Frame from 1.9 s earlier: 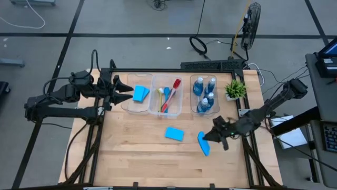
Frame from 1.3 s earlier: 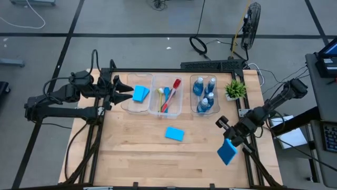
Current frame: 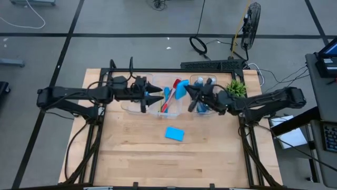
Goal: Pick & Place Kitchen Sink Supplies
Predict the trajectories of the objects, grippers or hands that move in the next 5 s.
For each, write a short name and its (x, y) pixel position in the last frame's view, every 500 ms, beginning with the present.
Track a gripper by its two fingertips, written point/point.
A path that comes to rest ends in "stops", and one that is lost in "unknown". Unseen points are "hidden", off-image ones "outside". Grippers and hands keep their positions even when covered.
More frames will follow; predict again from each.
blue sponge: (182, 89) (177, 88) (177, 87) (177, 88) (176, 88) (168, 82) (159, 80) (147, 82) (138, 87) (137, 90) (137, 90)
robot's left gripper: (163, 90)/(163, 97) (169, 88)/(170, 96) (171, 86)/(173, 93) (174, 84)/(176, 91) (175, 89)/(175, 90) (170, 84)/(170, 84) (156, 80)/(156, 80) (145, 82)/(145, 82) (138, 88)/(139, 88) (136, 92)/(136, 92) (136, 90)/(136, 90)
robot's right gripper: (185, 85)/(185, 85) (181, 84)/(181, 83) (181, 82)/(181, 82) (179, 84)/(179, 84) (179, 84)/(180, 84) (180, 87)/(183, 83) (189, 95)/(192, 88) (206, 103)/(207, 97) (215, 102)/(216, 95) (216, 103)/(217, 97) (224, 103)/(223, 97)

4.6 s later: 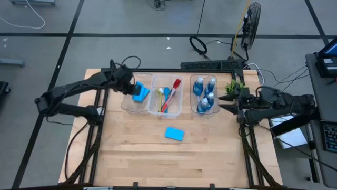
robot's left gripper: (136, 92)/(137, 92) (136, 90)/(136, 90) (138, 92)/(138, 92) (137, 91)/(139, 91) (137, 91)/(141, 90) (134, 85)/(138, 85) (138, 90)/(139, 90) (145, 97)/(145, 99) (152, 106)/(154, 109) (164, 119)/(166, 123) (167, 132)/(168, 136)

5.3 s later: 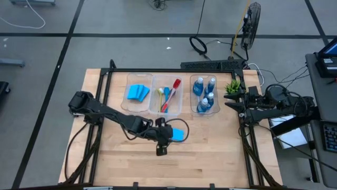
blue sponge: (175, 134) (175, 134) (175, 134) (175, 134) (175, 134) (175, 134) (176, 134) (176, 137) (176, 141) (175, 140) (172, 131)
robot's left gripper: (172, 136)/(172, 141) (172, 134)/(173, 142) (174, 132)/(174, 143) (175, 134)/(175, 144) (177, 134)/(176, 145) (175, 132)/(175, 142) (174, 138)/(174, 140) (173, 143)/(173, 143) (175, 146)/(175, 146) (171, 146)/(171, 146) (163, 148)/(162, 148)

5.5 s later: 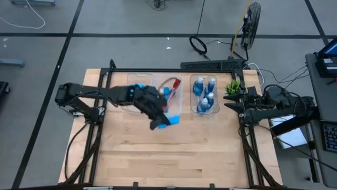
blue sponge: (168, 122) (144, 88) (133, 74) (135, 81) (138, 89) (139, 93) stops
robot's left gripper: (171, 124)/(171, 124) (143, 84)/(143, 84) (132, 68)/(132, 68) (138, 81)/(138, 81) (140, 88)/(140, 88) (142, 90)/(142, 90) (141, 87)/(145, 87) (143, 87)/(145, 90) (134, 95)/(131, 102) (123, 100)/(119, 109) (120, 98)/(117, 108)
robot's right gripper: (224, 104)/(223, 98) (224, 104)/(223, 98) (224, 103)/(223, 98) (224, 103)/(223, 98) (224, 103)/(223, 97) (224, 103)/(223, 97) (224, 103)/(223, 97) (224, 103)/(223, 97) (224, 103)/(223, 97) (224, 102)/(224, 96) (231, 99)/(231, 94)

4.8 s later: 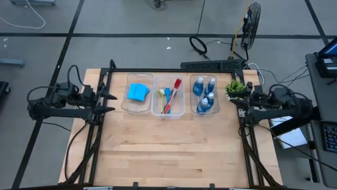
robot's left gripper: (119, 99)/(116, 108) (122, 101)/(120, 110) (125, 103)/(123, 112) (131, 107)/(129, 115) stops
robot's right gripper: (229, 99)/(229, 94) (227, 102)/(227, 97) (223, 104)/(223, 100) (215, 110)/(215, 105) (212, 112)/(212, 107) stops

